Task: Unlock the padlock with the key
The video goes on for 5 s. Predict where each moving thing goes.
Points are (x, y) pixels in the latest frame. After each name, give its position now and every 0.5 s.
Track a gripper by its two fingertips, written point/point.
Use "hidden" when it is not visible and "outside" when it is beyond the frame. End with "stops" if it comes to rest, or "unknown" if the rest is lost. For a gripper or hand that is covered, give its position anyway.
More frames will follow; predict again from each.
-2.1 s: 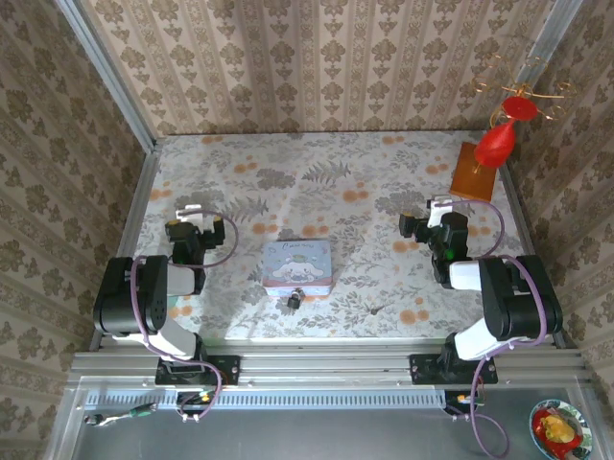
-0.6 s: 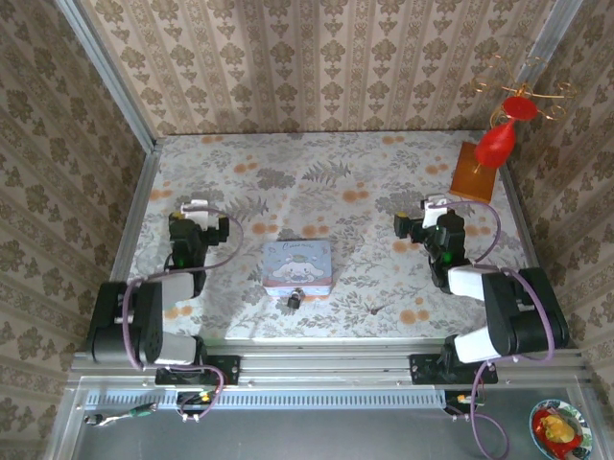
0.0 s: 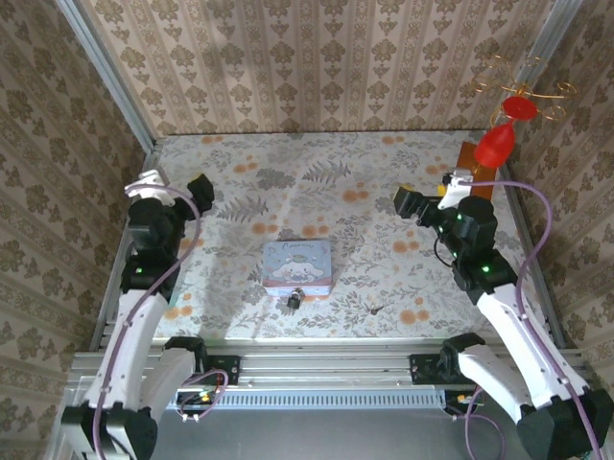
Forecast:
robot's left gripper: (165, 189)/(200, 176) (201, 221)/(234, 216) (233, 247)/(266, 253) (228, 251)/(261, 257) (227, 251)/(261, 257) (226, 250)/(260, 257) stops
robot's right gripper: (403, 186)/(437, 187) (379, 226)/(409, 232) (362, 257)/(392, 263) (356, 290)/(376, 295) (364, 309)/(380, 311) (363, 313)/(379, 314) (358, 292)/(373, 293) (371, 301)/(384, 302) (368, 305)/(379, 308) (370, 310)/(379, 312) (373, 309)/(376, 310)

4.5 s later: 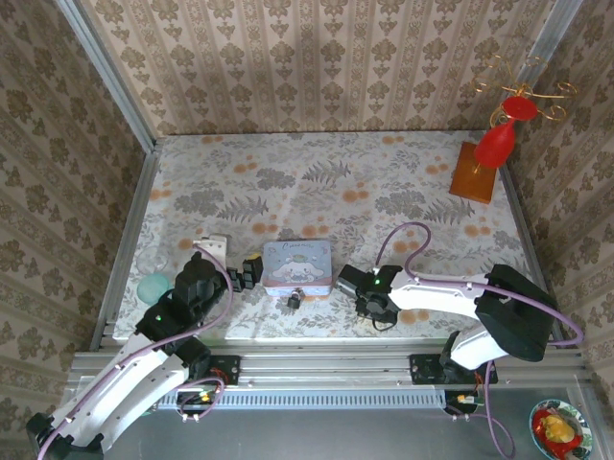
robot's left gripper: (221, 250)/(256, 255) (221, 250)/(256, 255) (222, 250)/(256, 255) (244, 252)/(271, 242) (272, 254)/(294, 246) (283, 247)/(300, 241) (290, 248)/(300, 246) (293, 247)/(296, 246) (290, 241)/(291, 241) (287, 227)/(287, 227) (292, 221)/(292, 221)
robot's right gripper: (370, 310)/(378, 312) (373, 309)/(376, 310) (371, 298)/(372, 298) (347, 264)/(348, 264) (313, 260)/(314, 259) (299, 264)/(300, 264) (297, 262)/(297, 262) (294, 262)/(295, 261) (293, 261)/(302, 256) (302, 241)/(309, 241) (295, 240)/(299, 241)

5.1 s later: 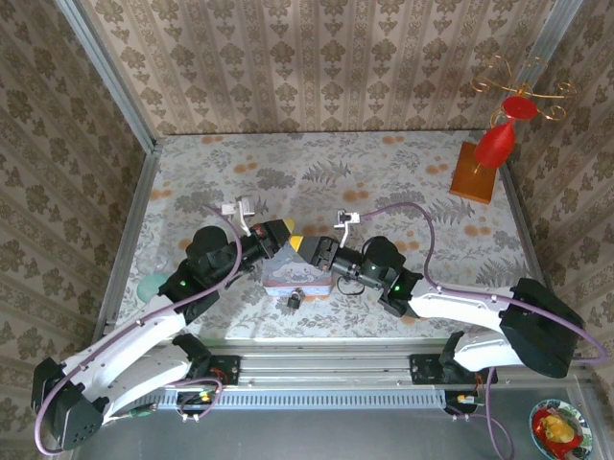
robot's left gripper: (292, 221)/(293, 221) (290, 222)/(290, 222) (289, 219)/(289, 219) (291, 219)/(292, 218) (292, 218)/(292, 218) (292, 217)/(292, 217) (293, 216)/(293, 216) (278, 230)/(289, 226) (252, 263)/(272, 260) (253, 286)/(274, 286) (261, 287)/(282, 289)
robot's right gripper: (293, 239)/(296, 240) (289, 237)/(292, 238) (290, 235)/(293, 235) (292, 231)/(294, 231) (291, 231)/(293, 232) (291, 231)/(292, 232) (292, 231)/(292, 231) (306, 236)/(306, 236) (309, 280)/(309, 280) (309, 300)/(310, 300) (306, 291)/(307, 291)

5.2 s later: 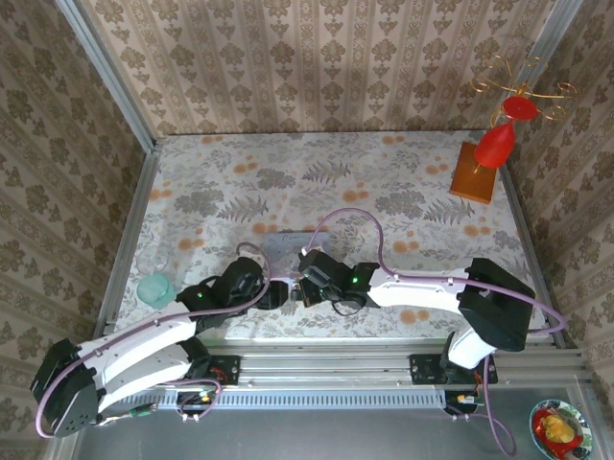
blue cartoon tin box: (297, 259) (297, 244) (297, 244) (297, 244) (297, 244) (297, 243) (297, 242) (298, 240) (300, 237) stops
small black padlock: (296, 293) (299, 277) (300, 274) hidden hidden hidden hidden hidden hidden (304, 255) (305, 254)
robot's left gripper: (265, 286)/(284, 288) (277, 279)/(295, 281) (284, 275)/(302, 277) (288, 274)/(304, 275) (293, 273)/(303, 273) (298, 272)/(302, 273) (298, 270)/(302, 270) (295, 269)/(298, 268) (298, 260)/(301, 259) (303, 255)/(305, 254) (305, 253)/(307, 252)
robot's right gripper: (306, 286)/(307, 285) (307, 270)/(308, 270) (313, 272)/(313, 272) (317, 271)/(318, 270) (320, 274)/(321, 274) (321, 274)/(321, 274) (322, 279)/(323, 279) (320, 281)/(320, 281) (319, 278)/(319, 279) (316, 274)/(317, 274) (317, 269)/(317, 269)

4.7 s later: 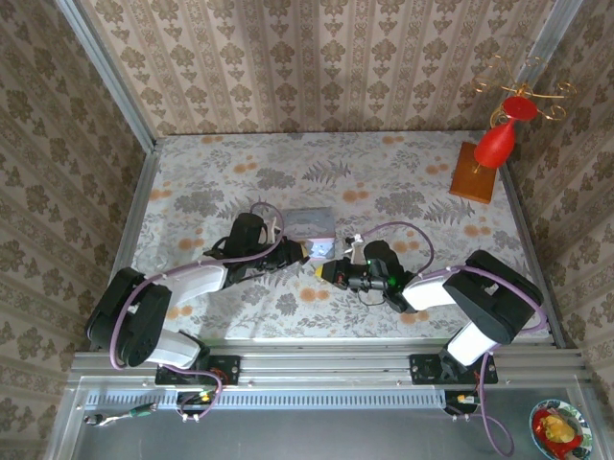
blue cartoon tin box: (302, 234) (304, 234) (306, 235) (308, 236) (308, 235) (308, 234) (308, 233) (309, 231) (310, 229) stops
small black padlock: (304, 255) (305, 254) (306, 253) (307, 252) (307, 251) (306, 249) (306, 248) (307, 246) (310, 245) stops
small key: (314, 268) (314, 267) (314, 265) (314, 264) (314, 262) (314, 260) (314, 258) (316, 255) (318, 253) stops
robot's left gripper: (304, 254)/(306, 253) (307, 253)/(309, 252) (308, 251)/(310, 250) (307, 251)/(309, 249) (307, 250)/(309, 248) (307, 249)/(309, 247) (308, 247)/(309, 246) (310, 245)/(311, 243) (311, 243)/(312, 242) stops
robot's right gripper: (318, 272)/(318, 272) (316, 269)/(317, 269) (316, 270)/(317, 270) (317, 267)/(317, 267) (317, 264)/(317, 264) (317, 263)/(317, 263) (318, 260)/(318, 260) (320, 257)/(320, 257) (322, 255)/(322, 255) (323, 253)/(324, 253) (325, 250)/(325, 251)

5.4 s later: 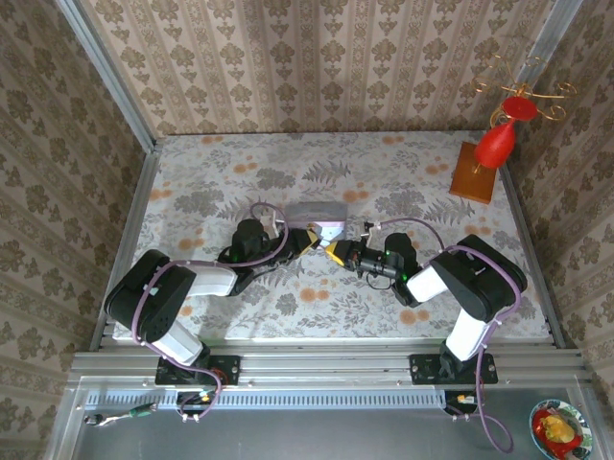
blue cartoon tin box: (315, 224) (315, 222) (315, 219) (316, 219) (322, 227) (323, 228) (327, 233) (324, 229) (325, 221) (323, 219) (319, 219)
small black padlock: (315, 240) (316, 237) (317, 236) (318, 236) (323, 251) (324, 252) (328, 254) (320, 252) (315, 247) (310, 248) (309, 246)
small key: (324, 247) (325, 245) (326, 242) (327, 242) (332, 257) (331, 259) (336, 254) (336, 265) (336, 267) hidden hidden
robot's left gripper: (316, 240)/(317, 238) (316, 239)/(318, 237) (318, 234)/(319, 233) (319, 237)/(320, 235) (323, 252)/(325, 251) (324, 251)/(326, 249) (330, 252)/(332, 250) (319, 250)/(321, 249) (316, 245)/(319, 244) (307, 248)/(315, 246) (280, 266)/(296, 263)
robot's right gripper: (328, 248)/(328, 248) (329, 246)/(329, 247) (330, 241)/(330, 241) (331, 243)/(331, 244) (338, 260)/(338, 261) (334, 261)/(334, 262) (340, 252)/(340, 253) (348, 255)/(351, 256) (356, 266)/(363, 268) (336, 268)/(345, 267) (330, 266)/(342, 262)

